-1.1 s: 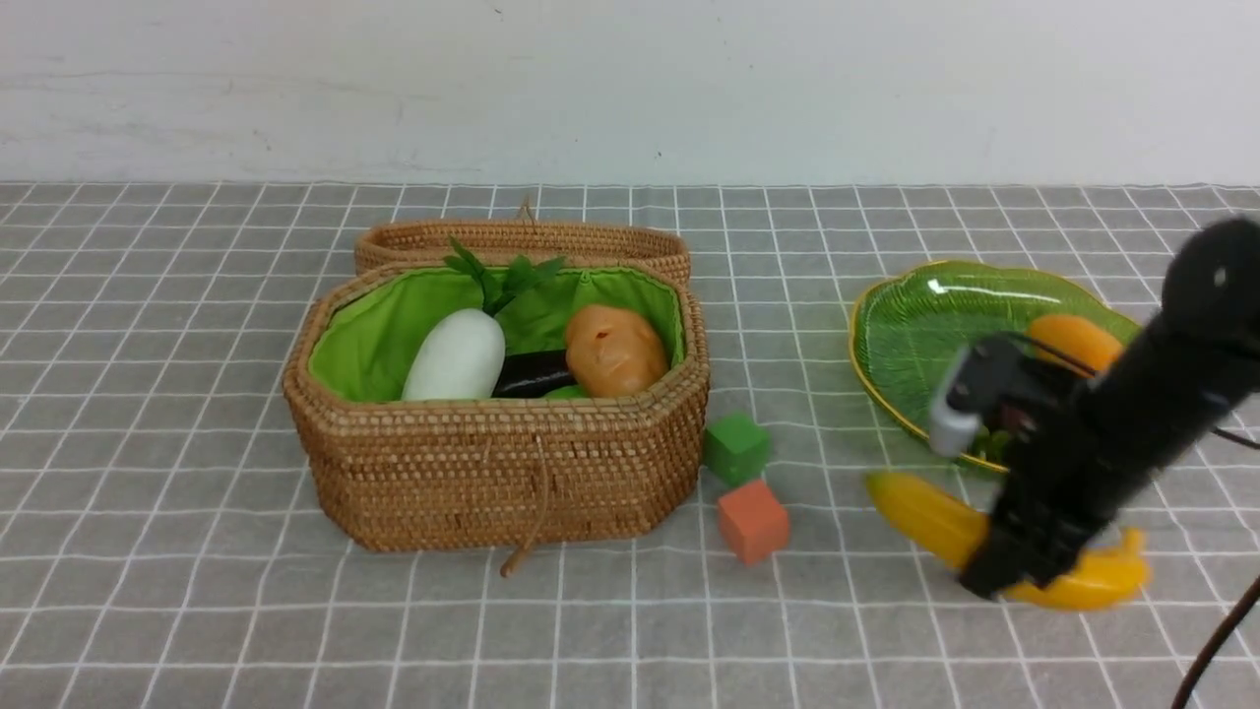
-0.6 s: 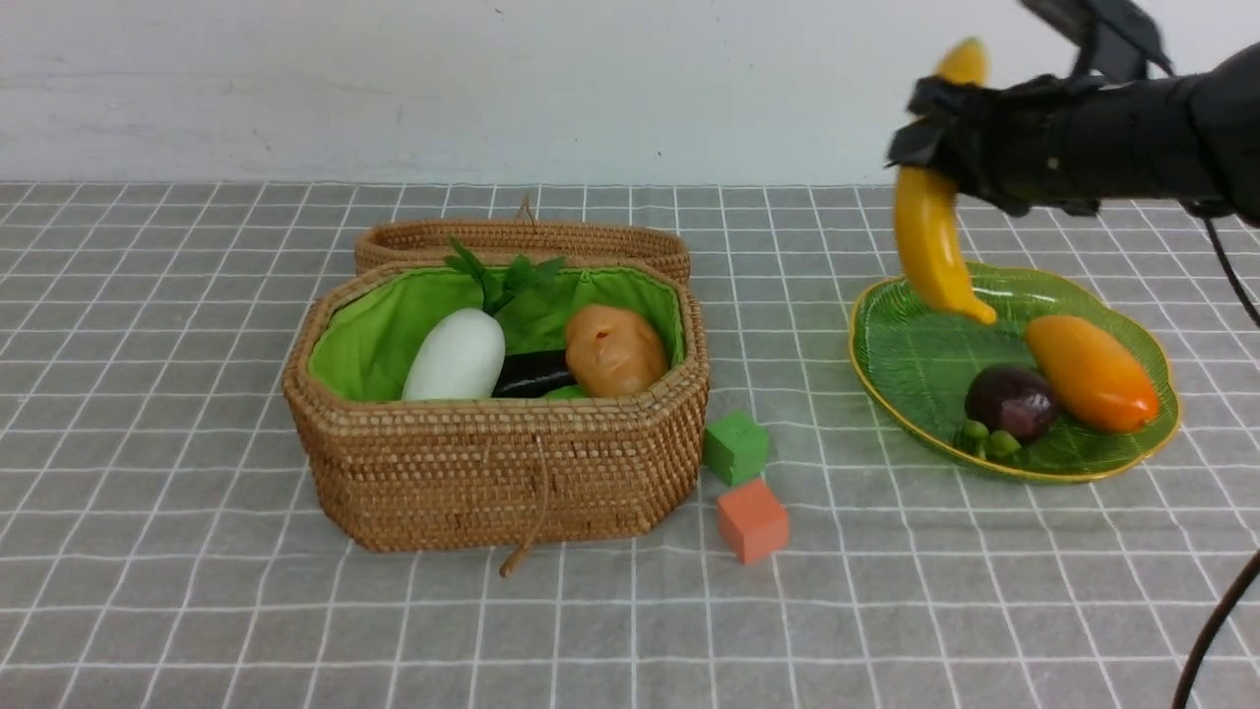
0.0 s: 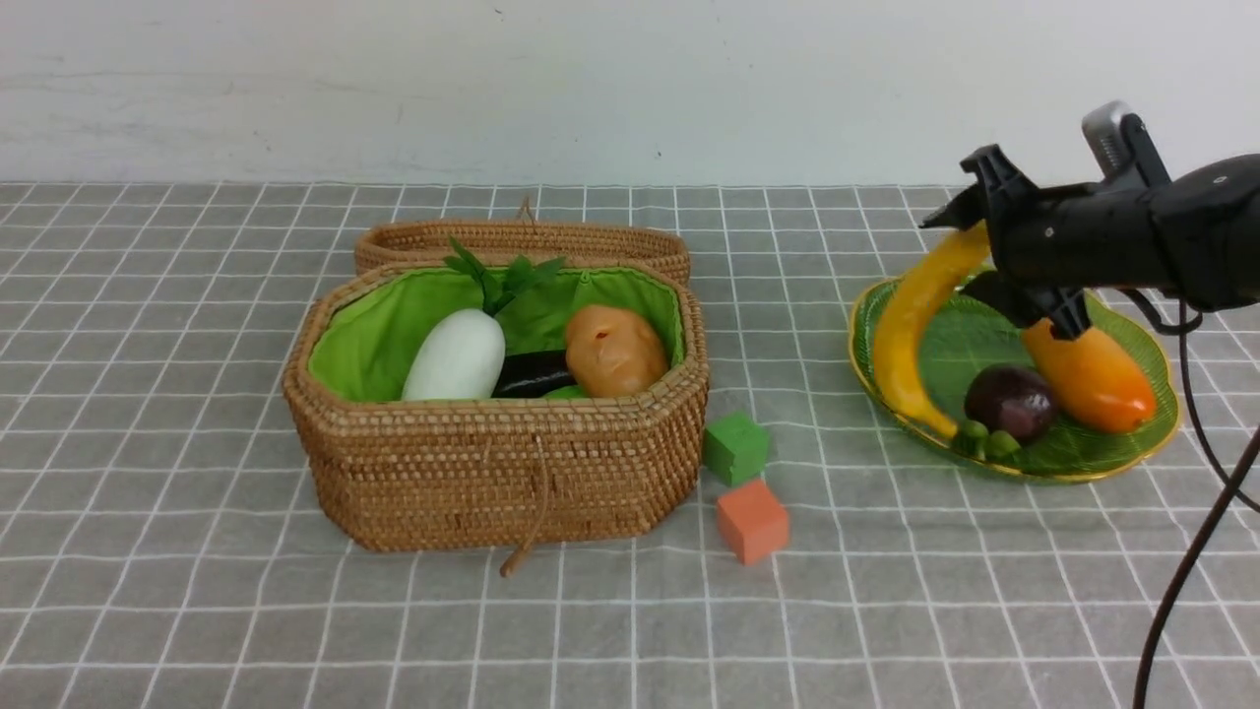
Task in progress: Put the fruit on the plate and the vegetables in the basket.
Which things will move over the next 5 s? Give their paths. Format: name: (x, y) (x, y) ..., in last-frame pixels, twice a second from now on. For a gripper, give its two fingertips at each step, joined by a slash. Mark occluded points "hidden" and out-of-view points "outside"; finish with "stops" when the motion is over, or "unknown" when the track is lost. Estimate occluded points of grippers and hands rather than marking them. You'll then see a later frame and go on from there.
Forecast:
yellow banana: (911, 325) (956, 328) stops
robot's right gripper: (933, 225)/(966, 283) (889, 163)/(938, 181) (1212, 224)/(1216, 222) outside outside outside outside stops

